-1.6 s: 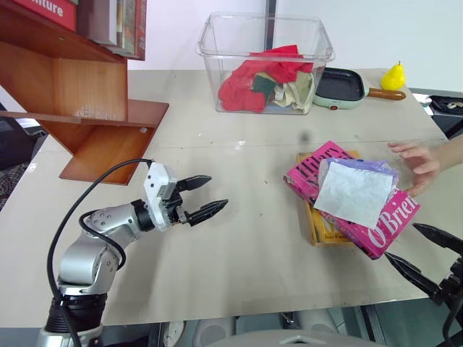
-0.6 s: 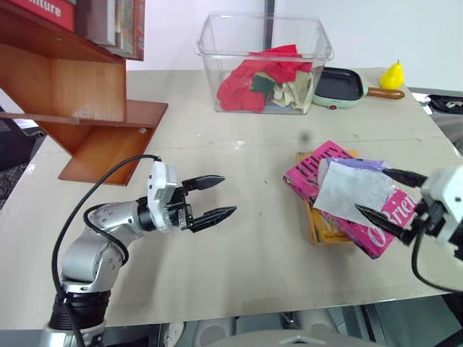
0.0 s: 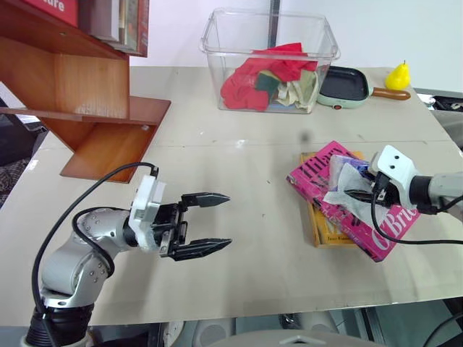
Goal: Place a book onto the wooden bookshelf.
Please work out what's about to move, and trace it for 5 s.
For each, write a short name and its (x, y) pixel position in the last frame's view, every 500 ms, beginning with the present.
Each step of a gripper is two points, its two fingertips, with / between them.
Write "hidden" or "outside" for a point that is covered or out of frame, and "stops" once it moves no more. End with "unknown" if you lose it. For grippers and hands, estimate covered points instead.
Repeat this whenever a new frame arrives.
pink hardcover book: (354, 200) (354, 200) (354, 200) (354, 200) (351, 197) (350, 194) (335, 181) (312, 171) (307, 171) (309, 170) (313, 168)
white tissue with purple plastic wrapper: (359, 189) (391, 189) (424, 188) (449, 186) (443, 181) (445, 183) (445, 183) (447, 184) (446, 184) (448, 186) (450, 188)
left gripper: (231, 199)/(232, 241) (239, 203)/(241, 251) (247, 207)/(249, 261) (250, 209)/(252, 266) (238, 205)/(235, 254) (237, 210)/(235, 258) (236, 210)/(235, 258) (238, 198)/(242, 235) (256, 184)/(259, 201) (278, 184)/(274, 189) (291, 176)/(287, 186)
right gripper: (359, 173)/(344, 192) (387, 183)/(375, 195) (416, 193)/(407, 198) (433, 210)/(423, 211) (409, 246)/(381, 255) (398, 236)/(368, 249) (384, 211)/(356, 228) (365, 205)/(349, 217) (378, 217)/(374, 221) (383, 223)/(379, 226) (384, 229)/(380, 233)

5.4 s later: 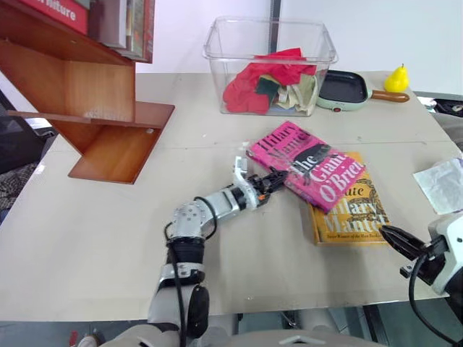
pink hardcover book: (306, 166) (268, 83) (208, 26) (121, 92) (64, 84) (57, 93) (75, 97) (82, 102) (58, 113) (61, 110) (69, 107)
white tissue with purple plastic wrapper: (447, 187) (451, 188) (447, 185) (449, 185) (442, 180) (440, 179) (443, 181) (446, 182) (443, 181) (440, 180) (446, 184)
left gripper: (289, 171)/(285, 182) (252, 126)/(247, 131) (133, 27)/(137, 55) (92, 94)/(98, 114) outside outside (35, 88)/(36, 107) (45, 85)/(46, 116) (72, 95)/(93, 145) (198, 177)/(214, 208) (216, 161)/(238, 180)
right gripper: (382, 226)/(378, 229) (361, 198)/(357, 203) (341, 182)/(337, 187) (320, 179)/(317, 183) (312, 166)/(309, 170) (308, 152)/(305, 156) (312, 138)/(309, 144) (316, 142)/(313, 147) (320, 147)/(318, 153) (311, 132)/(308, 138) (307, 153)/(305, 159)

